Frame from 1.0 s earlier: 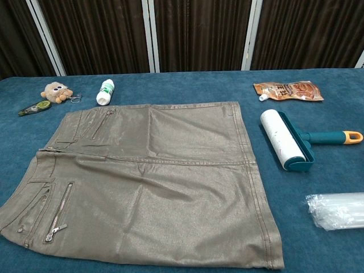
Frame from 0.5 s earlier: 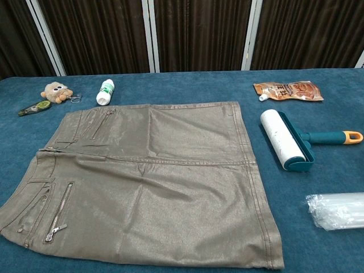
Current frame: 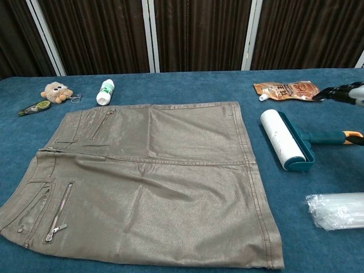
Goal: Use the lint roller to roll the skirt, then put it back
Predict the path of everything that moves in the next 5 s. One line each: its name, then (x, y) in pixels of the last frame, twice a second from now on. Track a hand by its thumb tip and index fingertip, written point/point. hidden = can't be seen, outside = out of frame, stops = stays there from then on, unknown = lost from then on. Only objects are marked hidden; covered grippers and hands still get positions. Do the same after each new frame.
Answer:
teal lint roller: (297, 139) (297, 139) (297, 139) (295, 136) (268, 113) (202, 143) (195, 152) (215, 147) (201, 160) (163, 189) (211, 142)
right robot hand: (346, 138)/(312, 99) (322, 136)/(293, 112) (323, 146)/(293, 122) (319, 134)/(305, 125) (292, 111)/(280, 100) (227, 126)/(212, 118) (219, 131)/(204, 124) (237, 128)/(223, 121) (222, 138)/(208, 133) (179, 164)/(163, 159) (227, 120)/(212, 116)

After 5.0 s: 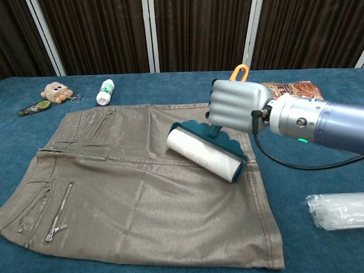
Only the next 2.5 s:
teal lint roller: (211, 142) (213, 146) (191, 171) (193, 166) (268, 124) (297, 126)
right robot hand: (227, 120)/(212, 116) (229, 124)/(213, 120) (205, 147)/(188, 143) (207, 143)/(191, 138) (290, 106)/(275, 101) (320, 111)/(304, 104)

